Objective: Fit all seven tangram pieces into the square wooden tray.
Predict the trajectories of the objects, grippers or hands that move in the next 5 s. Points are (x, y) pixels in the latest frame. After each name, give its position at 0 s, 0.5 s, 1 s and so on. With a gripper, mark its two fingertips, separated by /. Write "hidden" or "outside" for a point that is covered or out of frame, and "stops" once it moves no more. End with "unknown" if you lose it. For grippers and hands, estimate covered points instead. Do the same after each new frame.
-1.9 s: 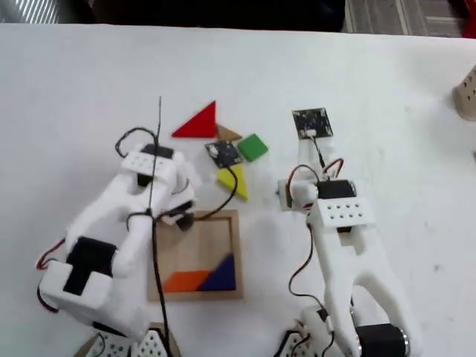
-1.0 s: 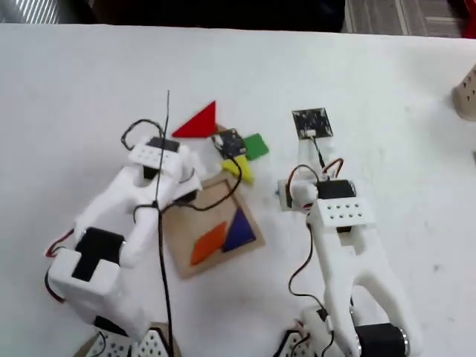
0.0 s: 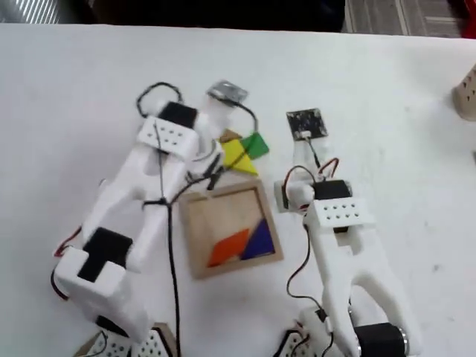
square wooden tray: (228, 228) (228, 228) (228, 228) (229, 228) (232, 227) (240, 225) (242, 224) (242, 224) (242, 224) (234, 222) (226, 220)
orange parallelogram: (228, 248) (228, 248) (228, 248) (227, 250) (226, 253) (231, 249) (233, 247) (233, 247) (233, 247) (224, 246) (217, 245)
purple triangle: (259, 243) (259, 243) (259, 243) (259, 244) (262, 245) (267, 246) (269, 247) (269, 247) (269, 247) (260, 243) (251, 240)
left gripper: (199, 183)/(209, 187) (165, 208)/(174, 211) (128, 208)/(138, 209) (131, 211)/(141, 211) (156, 216)/(166, 217) (175, 216)/(184, 218) (181, 213)/(191, 216) (189, 210)/(199, 213) (195, 214)/(205, 217) (185, 216)/(194, 219) (173, 213)/(183, 216)
right gripper: (284, 209)/(295, 208) (264, 221)/(275, 218) (249, 225)/(259, 221) (243, 240)/(253, 236) (250, 245)/(260, 240) (263, 235)/(273, 231) (277, 224)/(288, 221) (285, 216)/(296, 214) stops

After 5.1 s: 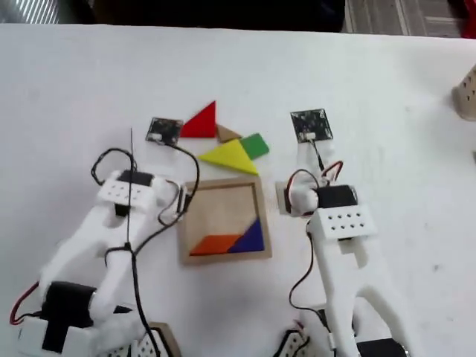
left gripper: (171, 213)/(181, 215) (164, 204)/(174, 206) (155, 200)/(165, 202) (146, 197)/(156, 198) (138, 195)/(147, 195) (134, 197)/(144, 197) (136, 198)/(146, 199) (133, 198)/(144, 199) stops
right gripper: (286, 213)/(297, 212) (286, 213)/(297, 212) (285, 215)/(297, 213) (285, 217)/(296, 215) (285, 218)/(296, 216) (285, 218)/(296, 216) (285, 218)/(296, 216) (282, 219)/(293, 217) (278, 219)/(290, 217) (274, 218)/(286, 215) (270, 216)/(283, 213)

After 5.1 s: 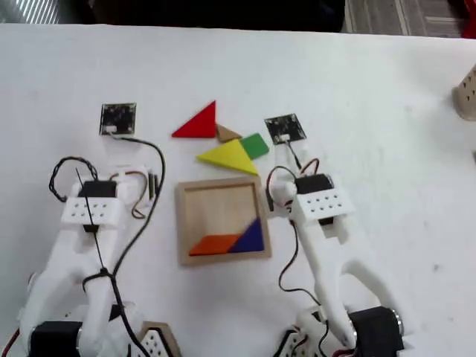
large yellow triangle: (231, 157) (231, 157) (231, 157) (231, 157) (226, 156) (232, 163) (236, 167) stops
left gripper: (132, 199)/(146, 199) (128, 193)/(141, 194) (124, 188)/(136, 188) (124, 188)/(136, 188) (124, 188)/(136, 188) (124, 188)/(136, 188) (124, 188)/(136, 188) (124, 188)/(136, 188) (124, 188)/(136, 188) (124, 188)/(136, 188) (136, 186)/(148, 186)
right gripper: (269, 216)/(282, 213) (246, 180)/(263, 175) (224, 152)/(244, 145) (220, 152)/(239, 141) (218, 152)/(236, 139) (218, 156)/(235, 142) (219, 158)/(234, 145) (217, 155)/(230, 144) (209, 148)/(223, 141) (198, 143)/(215, 140) (212, 155)/(229, 154)

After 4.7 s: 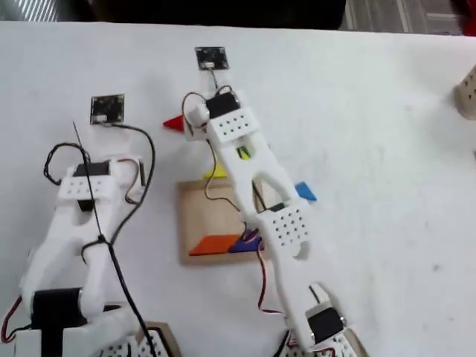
left gripper: (124, 188)/(136, 188) (144, 184)/(156, 185) (165, 180)/(176, 182) (187, 179)/(198, 182) (209, 175)/(219, 180) (206, 161)/(218, 166) (202, 152)/(216, 158) (200, 147)/(214, 152) (188, 133)/(205, 137) (185, 123)/(203, 130) (183, 122)/(201, 129)
right gripper: (194, 141)/(211, 139) (224, 165)/(240, 164) (255, 189)/(269, 188) (286, 215)/(299, 214) (306, 235)/(318, 233) (309, 240)/(322, 238) (309, 241)/(322, 239) (308, 244)/(321, 241) stops

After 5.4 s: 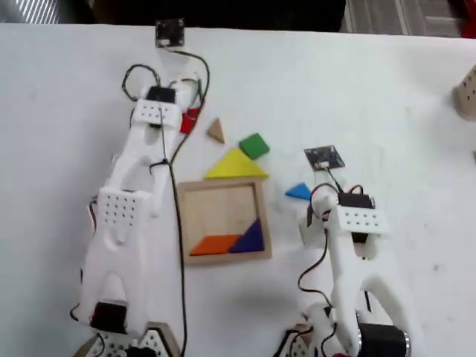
large red triangle: (178, 118) (179, 134) (173, 158) (166, 170) (161, 173) stops
left gripper: (172, 109)/(188, 110) (178, 126)/(193, 128) (173, 147)/(187, 150) (170, 155)/(183, 157) (154, 170)/(167, 172) (116, 172)/(129, 170) (95, 191)/(108, 189) (97, 193)/(110, 191) (105, 190)/(118, 188) (113, 188)/(125, 187) (115, 187)/(128, 186)
right gripper: (308, 246)/(321, 243) (308, 246)/(321, 243) (308, 246)/(321, 243) (308, 246)/(321, 243) (308, 246)/(321, 243) (312, 232)/(324, 230) (286, 171)/(300, 167) (264, 155)/(279, 149) (243, 151)/(259, 142) (229, 147)/(248, 140) (222, 148)/(242, 143)

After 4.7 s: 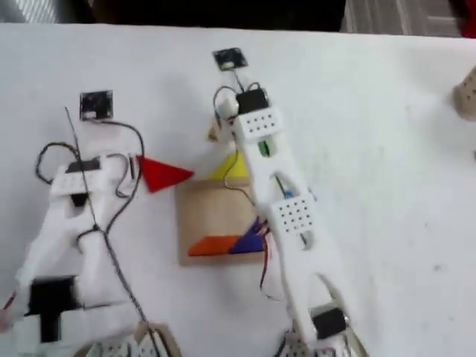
right gripper: (225, 146)/(246, 141) (220, 150)/(239, 144) (184, 170)/(199, 160) (187, 152)/(203, 144) (195, 161)/(210, 152) (193, 170)/(207, 159) (190, 162)/(205, 153) (190, 165)/(205, 158) (190, 168)/(206, 162) (190, 171)/(207, 167) (193, 168)/(210, 163)

